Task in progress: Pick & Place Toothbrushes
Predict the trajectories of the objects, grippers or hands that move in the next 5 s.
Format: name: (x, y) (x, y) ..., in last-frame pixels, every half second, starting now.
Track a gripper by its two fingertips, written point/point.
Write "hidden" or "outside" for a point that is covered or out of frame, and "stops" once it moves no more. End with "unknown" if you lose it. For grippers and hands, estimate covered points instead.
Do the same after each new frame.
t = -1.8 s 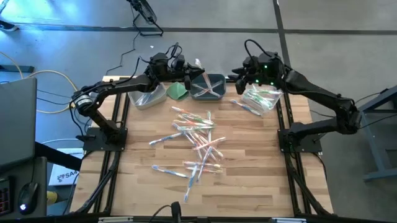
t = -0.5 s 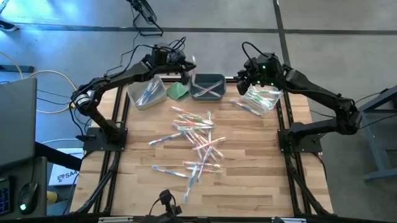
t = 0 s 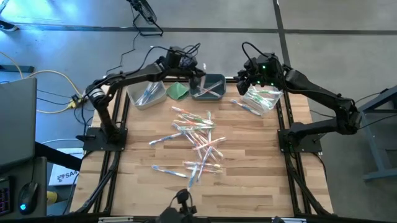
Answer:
wrapped orange toothbrush: (203, 77) (207, 75) (205, 77) (204, 81) (204, 83) (206, 86) stops
robot's left gripper: (205, 73)/(205, 74) (210, 70)/(210, 71) (207, 74)/(207, 74) (207, 80)/(207, 80) (206, 79)/(207, 80) (205, 77)/(207, 80) (209, 78)/(210, 80) (214, 79)/(214, 79) (219, 82)/(219, 83) (217, 76)/(217, 76) (213, 76)/(213, 76)

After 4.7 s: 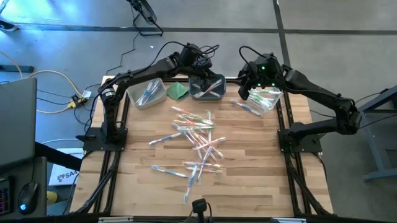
robot's left gripper: (217, 76)/(217, 76) (209, 77)/(209, 77) (195, 79)/(195, 79) (178, 90)/(178, 90) (167, 98)/(167, 98) (163, 113)/(163, 113) (160, 119)/(160, 120) (163, 126)/(165, 130) (171, 131)/(172, 134) (174, 132)/(175, 135) (172, 135)/(173, 138)
robot's right gripper: (234, 82)/(234, 81) (233, 80)/(233, 79) (231, 80)/(232, 79) (231, 80)/(231, 79) (228, 84)/(229, 83) (228, 90)/(228, 89) stops

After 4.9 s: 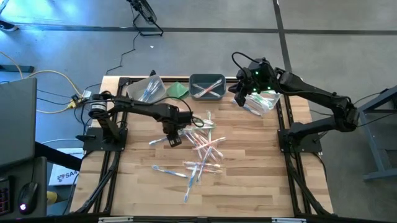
wrapped blue toothbrush: (166, 138) (164, 138) (165, 137) (163, 135) (161, 134) (159, 129) (156, 112) (156, 93) (148, 78) (147, 82) (145, 91)
robot's left gripper: (171, 134)/(173, 137) (172, 135)/(173, 138) (174, 135)/(175, 138) (174, 136)/(175, 137) (168, 137)/(168, 137) (169, 128)/(169, 128) (163, 107)/(163, 107) (161, 86)/(161, 86) (150, 71)/(150, 71) (151, 74)/(151, 74) (152, 81)/(152, 81)

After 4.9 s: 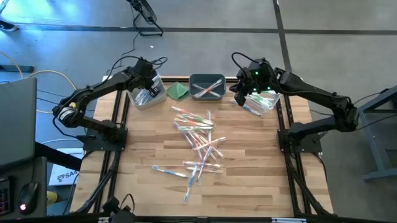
robot's left gripper: (152, 82)/(152, 82) (151, 81)/(151, 81) (149, 80)/(152, 83) (150, 73)/(153, 75) (156, 73)/(157, 74) (171, 93)/(172, 93) (178, 111)/(178, 111) (177, 121)/(177, 121) (179, 121)/(179, 121) (183, 111)/(183, 111) (184, 107)/(184, 107)
robot's right gripper: (229, 89)/(230, 89) (229, 90)/(230, 89) (229, 90)/(230, 89) (229, 90)/(230, 89) (229, 90)/(230, 89) (229, 90)/(230, 89) (229, 89)/(230, 89) (229, 89)/(230, 89) (229, 90)/(229, 89) (225, 101)/(225, 101) (223, 111)/(223, 110)

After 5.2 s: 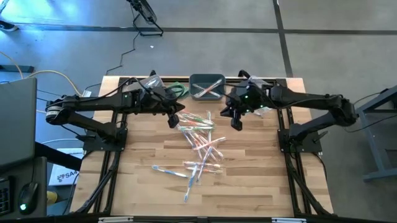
wrapped orange toothbrush: (210, 144) (210, 144) (210, 144) (210, 144) (210, 144) (210, 143) (210, 140) (213, 121) (209, 107) (208, 91) (205, 83)
robot's left gripper: (185, 107)/(185, 107) (185, 107)/(185, 107) (184, 107)/(184, 107) (184, 107)/(184, 107) (184, 107)/(184, 107) (184, 107)/(184, 107) (184, 107)/(184, 107) (184, 107)/(184, 107) (184, 105)/(184, 105) (182, 97)/(182, 97) (176, 84)/(176, 84)
robot's right gripper: (220, 115)/(221, 114) (216, 129)/(216, 125) (219, 139)/(218, 133) (217, 144)/(215, 138) (216, 143)/(215, 139) (216, 142)/(216, 142) (218, 140)/(218, 140) (219, 119)/(219, 118) (217, 111)/(217, 111) (214, 97)/(214, 97) (211, 87)/(211, 87)

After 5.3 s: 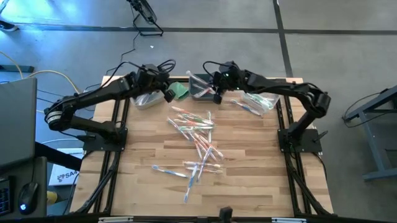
wrapped orange toothbrush: (202, 82) (200, 79) (203, 82) (205, 85) (208, 87) stops
robot's left gripper: (173, 80)/(173, 80) (172, 78)/(172, 78) (172, 78)/(172, 78) (172, 78)/(172, 78) (172, 78)/(172, 78) (172, 78)/(172, 78) (172, 78)/(172, 78) (172, 78)/(172, 78) (172, 78)/(172, 78) (173, 80)/(173, 80) (179, 90)/(179, 90)
robot's right gripper: (207, 85)/(207, 85) (206, 82)/(206, 82) (211, 84)/(211, 84) (213, 89)/(213, 89) (214, 88)/(215, 85) (212, 89)/(214, 85) (222, 91)/(223, 88) (228, 98)/(229, 95) (228, 98)/(229, 95) (227, 102)/(227, 99) (221, 111)/(221, 108)

